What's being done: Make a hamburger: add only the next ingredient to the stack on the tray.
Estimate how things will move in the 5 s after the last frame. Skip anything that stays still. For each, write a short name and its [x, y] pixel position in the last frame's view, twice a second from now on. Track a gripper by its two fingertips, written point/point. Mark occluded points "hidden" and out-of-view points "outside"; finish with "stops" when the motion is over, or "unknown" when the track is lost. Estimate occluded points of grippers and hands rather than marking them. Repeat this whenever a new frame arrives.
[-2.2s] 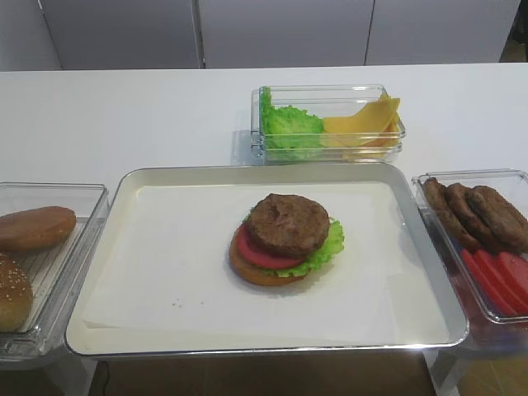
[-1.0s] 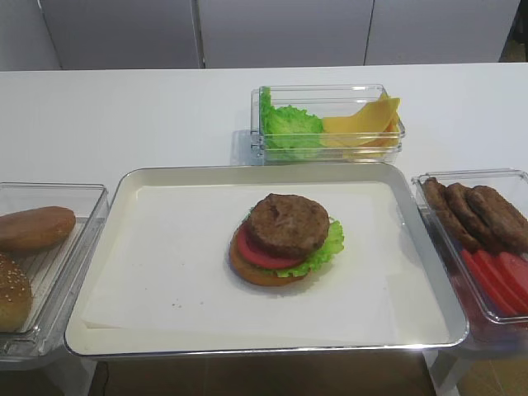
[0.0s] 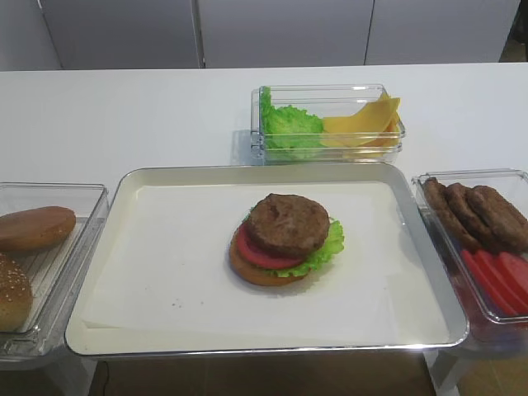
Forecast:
sesame top bun: hidden hidden hidden hidden hidden hidden [1, 99] [71, 130] [166, 167] [247, 185] [292, 182]
sesame top bun: [7, 292] [7, 292] [7, 292] [6, 292] [4, 293] [4, 289] [14, 280] [15, 288] [12, 292] stops
plain brown bun: [32, 229] [32, 229] [32, 229] [32, 229] [33, 230] [34, 235] stops
robot's left gripper: outside outside outside outside outside outside outside [36, 92]/[40, 89] [145, 142]/[150, 140] [243, 159]/[248, 156] [268, 163]/[272, 159]

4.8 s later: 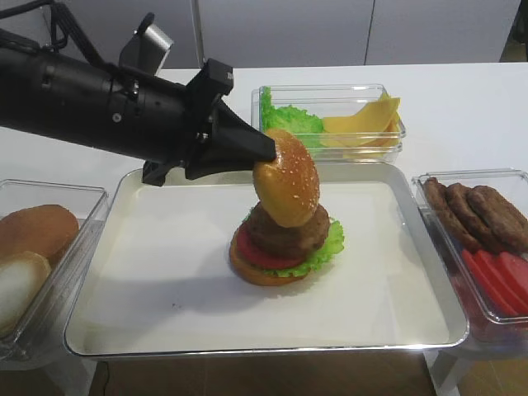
sesame top bun: [286, 178] [303, 191] [304, 196] [307, 193] [306, 188] [300, 189] [297, 195] [297, 193] [298, 189] [299, 190] [301, 196]
robot's left gripper: [265, 158]/[269, 154] [281, 170]/[284, 166] [282, 176]/[285, 172] [289, 172]/[292, 168] [277, 163]/[280, 159] [277, 176]/[280, 172] [274, 175]/[277, 172] [275, 169]/[278, 166] [275, 169]/[278, 165] [276, 167]/[279, 163] [278, 177]/[280, 173]

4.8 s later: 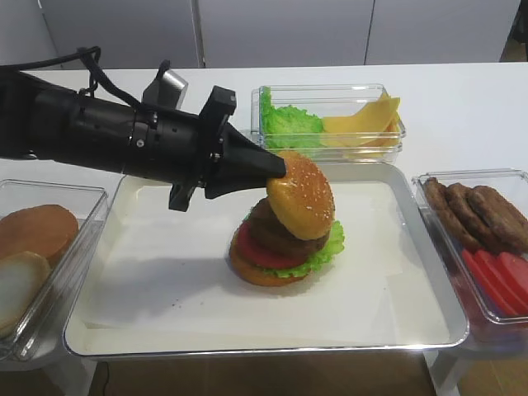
sesame top bun: [300, 196] [301, 196] [302, 196] [294, 200] [290, 207] [285, 214] [281, 222] stops
robot's left gripper: [277, 177]/[280, 173] [278, 177]/[281, 173] [275, 183]/[285, 168] [266, 190]/[280, 169] [248, 218]/[272, 188] [236, 238]/[267, 207] [210, 218]/[246, 196] [117, 215]/[159, 210] outside outside outside

